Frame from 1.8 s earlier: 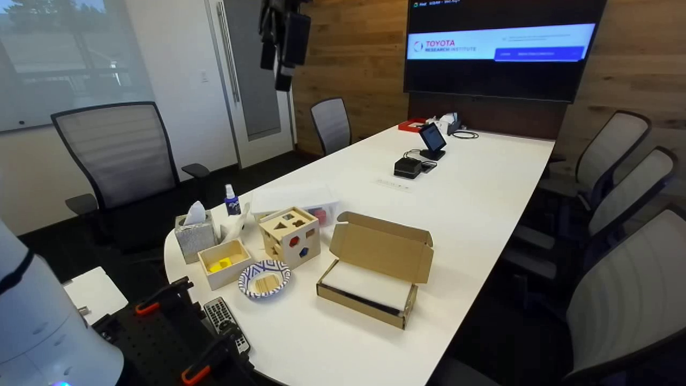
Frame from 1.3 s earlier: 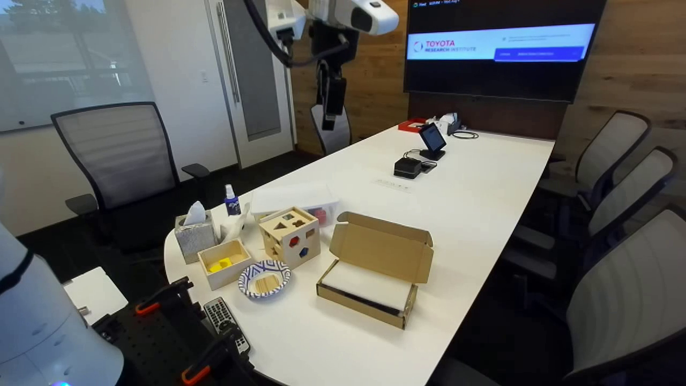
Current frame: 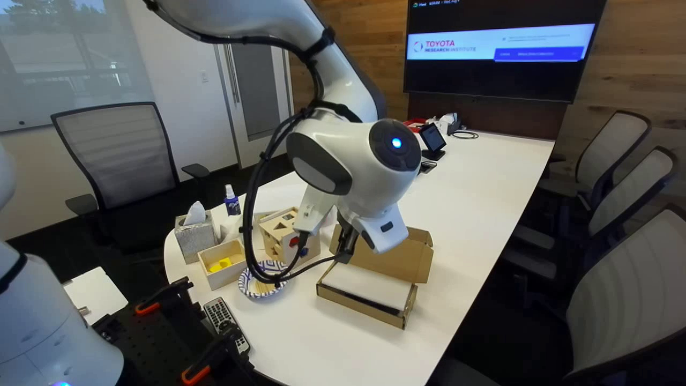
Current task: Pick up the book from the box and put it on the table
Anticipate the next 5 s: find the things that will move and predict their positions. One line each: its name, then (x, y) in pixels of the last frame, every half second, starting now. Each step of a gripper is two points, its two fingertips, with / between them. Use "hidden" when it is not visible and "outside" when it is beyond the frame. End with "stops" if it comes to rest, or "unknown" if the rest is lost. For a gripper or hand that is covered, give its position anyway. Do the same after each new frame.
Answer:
white book: (367, 284) (367, 284) (367, 284) (367, 284) (367, 284) (367, 284) (367, 284) (367, 283) (369, 278) (371, 260) (366, 241)
gripper: (341, 254)/(350, 219) (338, 281)/(348, 246) (343, 297)/(354, 263) (349, 296)/(359, 263) (351, 302)/(360, 270) (352, 304)/(362, 272) (358, 302)/(366, 270) (362, 299)/(368, 273) (366, 290)/(368, 282) (374, 277)/(375, 272) (376, 249)/(376, 245)

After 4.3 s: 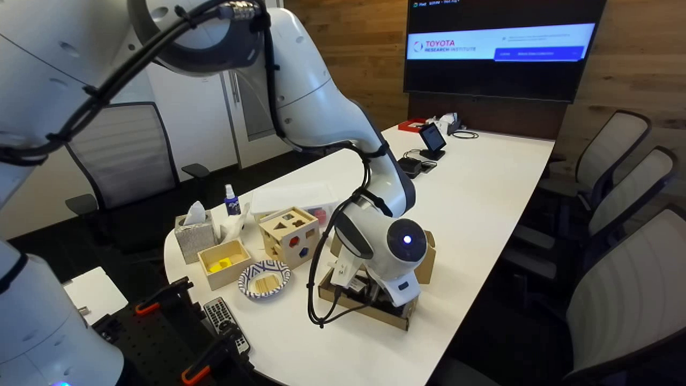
white book: (372, 270) (370, 240) (355, 250) (339, 262) (327, 276) (325, 298) (330, 322) (340, 334) (346, 339) stops
gripper: (370, 282)/(371, 278) (379, 257)/(379, 253) (361, 247)/(362, 242) (332, 273)/(333, 268) (325, 289)/(327, 284) (322, 310)/(324, 305) (333, 331)/(335, 326) (337, 340)/(339, 335) (335, 356)/(344, 332) (324, 376)/(338, 333) (339, 328)/(350, 286)

